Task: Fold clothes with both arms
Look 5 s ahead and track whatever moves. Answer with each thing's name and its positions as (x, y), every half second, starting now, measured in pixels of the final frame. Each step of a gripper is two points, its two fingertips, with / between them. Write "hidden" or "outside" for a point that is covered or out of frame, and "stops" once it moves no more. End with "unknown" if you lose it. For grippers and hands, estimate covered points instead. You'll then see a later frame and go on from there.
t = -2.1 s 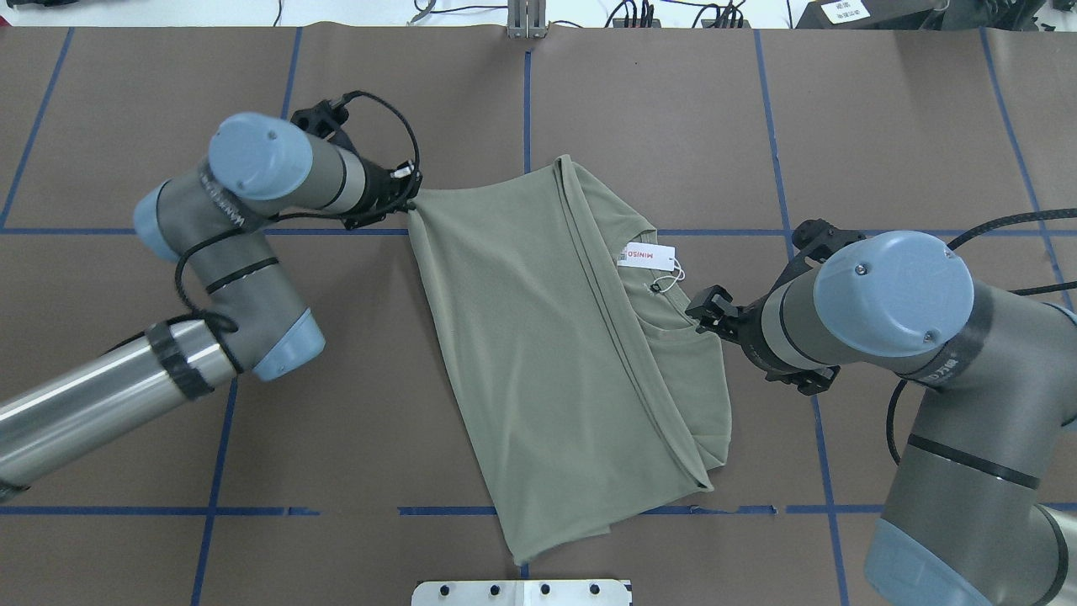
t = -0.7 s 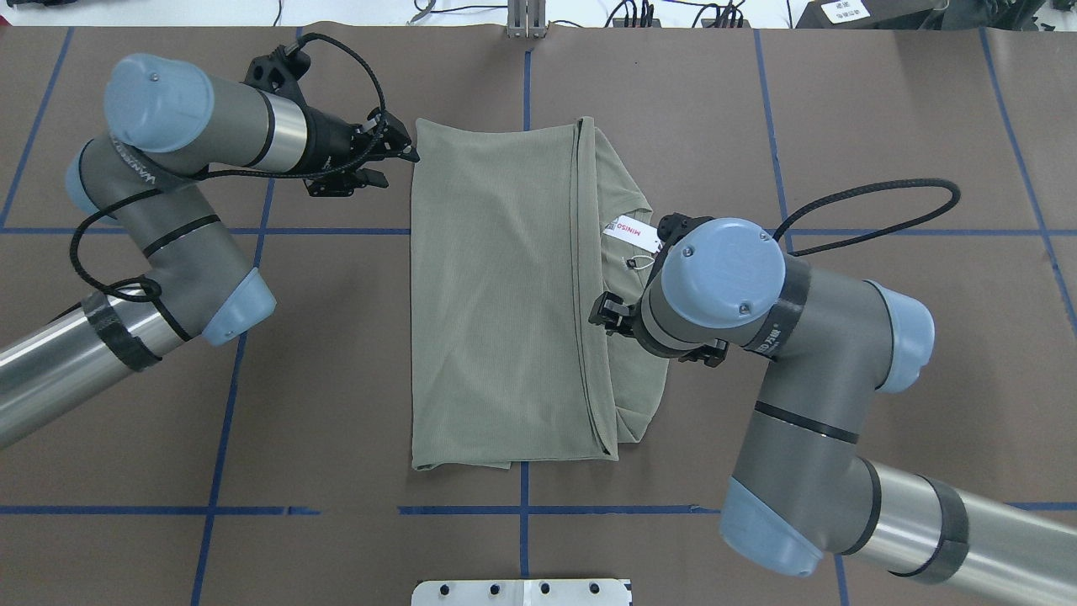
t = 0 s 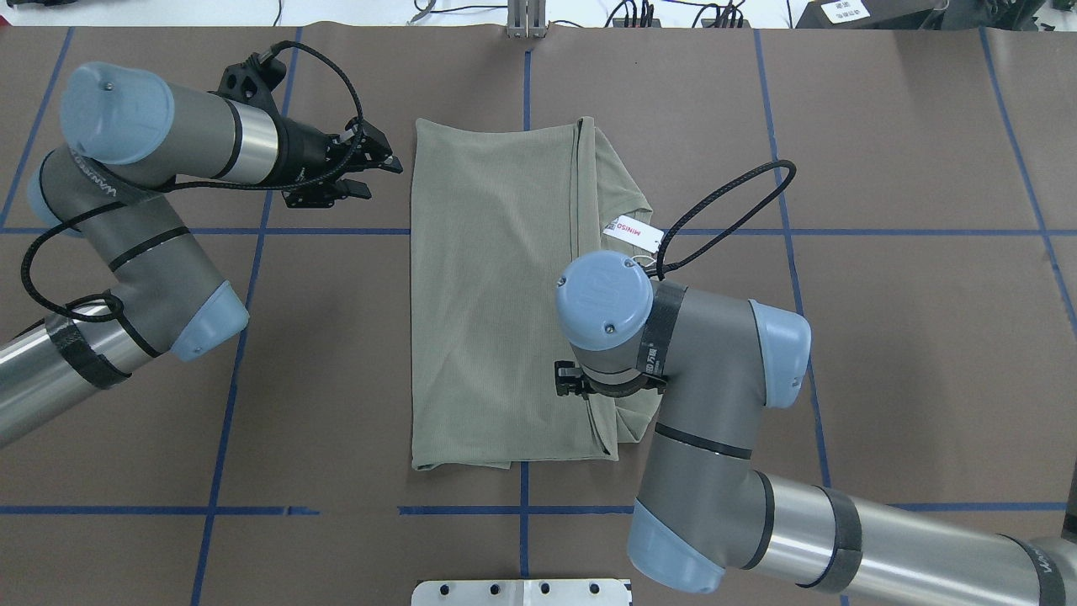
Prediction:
robot's right gripper: (588, 391)/(655, 386) (583, 414)/(647, 397) (589, 427)/(650, 406) (594, 436)/(656, 414) (594, 442)/(655, 419) (644, 425)/(704, 400) (735, 428)/(799, 401) (651, 388)/(713, 363) (575, 343)/(633, 325) (615, 312)/(672, 292) (688, 304)/(750, 279)

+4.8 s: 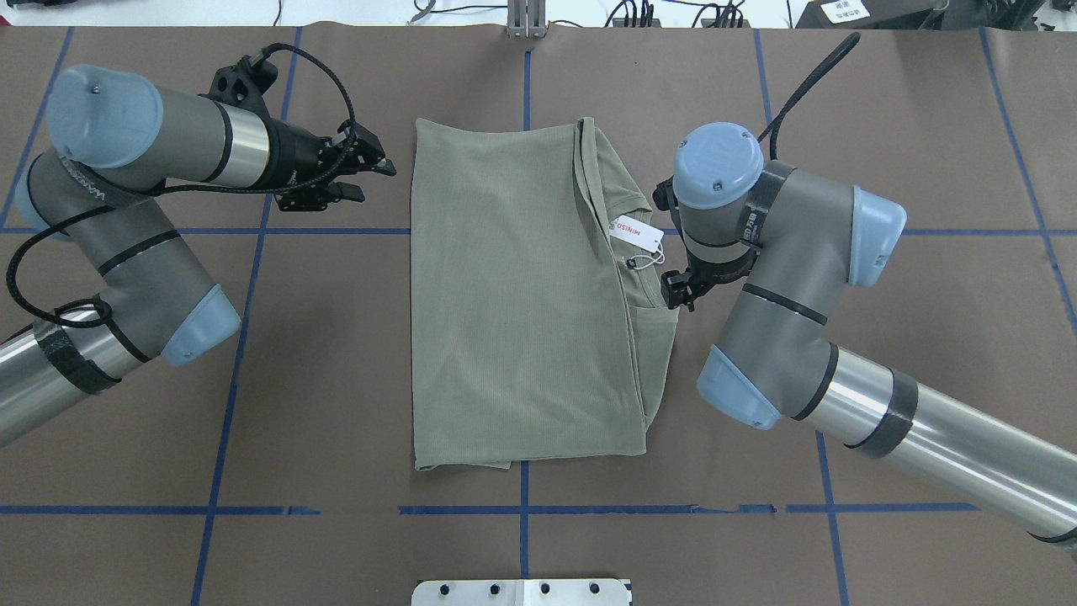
robot's left gripper: (364, 193)/(393, 169) (359, 194)/(388, 170) (355, 197)/(384, 173) (351, 200)/(380, 176) (352, 203)/(381, 180) (354, 205)/(382, 182) (353, 205)/(382, 181) (353, 203)/(382, 179) (353, 203)/(382, 180) (353, 202)/(382, 179) (361, 224)/(388, 198)
robot's right gripper: (686, 305)/(745, 280) (648, 288)/(710, 267) (589, 242)/(646, 225) (598, 228)/(653, 211) (648, 184)/(703, 165) (625, 241)/(689, 240) (610, 327)/(668, 360) (622, 378)/(667, 420) (626, 399)/(667, 439) (639, 419)/(643, 423) (635, 419)/(638, 421)

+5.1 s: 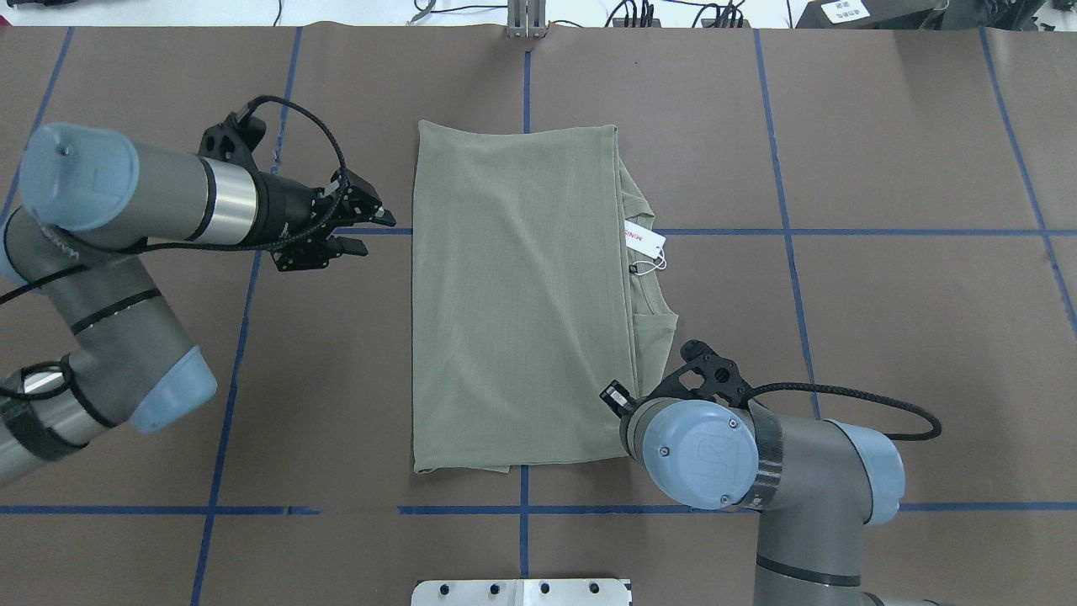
olive green shirt: (532, 301) (532, 301) (532, 301) (532, 301) (533, 305) (541, 333) (547, 361) (546, 308) (553, 287) (551, 280) (547, 273)
robot's left gripper: (367, 248)/(393, 221) (397, 388)/(425, 360) (402, 462)/(430, 436) (405, 474)/(433, 448) (429, 445)/(432, 442) (437, 432)/(439, 431) (444, 488)/(446, 487) (455, 336)/(456, 334) (442, 216)/(444, 215) (438, 182)/(439, 181) (392, 149)/(418, 131)
robot's right gripper: (633, 420)/(636, 422) (633, 422)/(636, 424) (635, 423)/(637, 425) (634, 423)/(637, 425) (635, 422)/(637, 425) (630, 447)/(633, 450) (643, 470)/(646, 473) (656, 321)/(658, 325) (649, 239)/(650, 242) (640, 215)/(643, 219) (673, 148)/(714, 175)

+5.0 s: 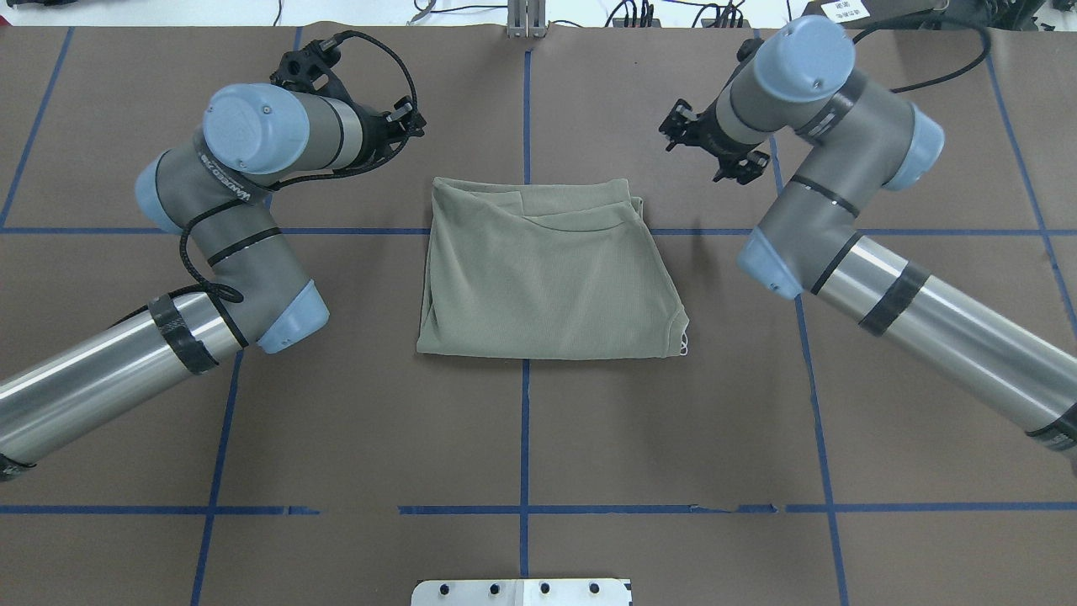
robot's left gripper: (393, 149)/(419, 131) (285, 157)/(316, 150) (70, 140)/(105, 152) outside outside outside outside outside stops
robot's right gripper: (671, 150)/(710, 176) (781, 121)/(836, 144) (924, 119)/(986, 122) (1000, 153)/(1064, 144) (1019, 176)/outside (1021, 183)/outside (1001, 190)/(1067, 181) (985, 221)/(1049, 207) (1019, 238)/outside (1058, 234)/outside outside

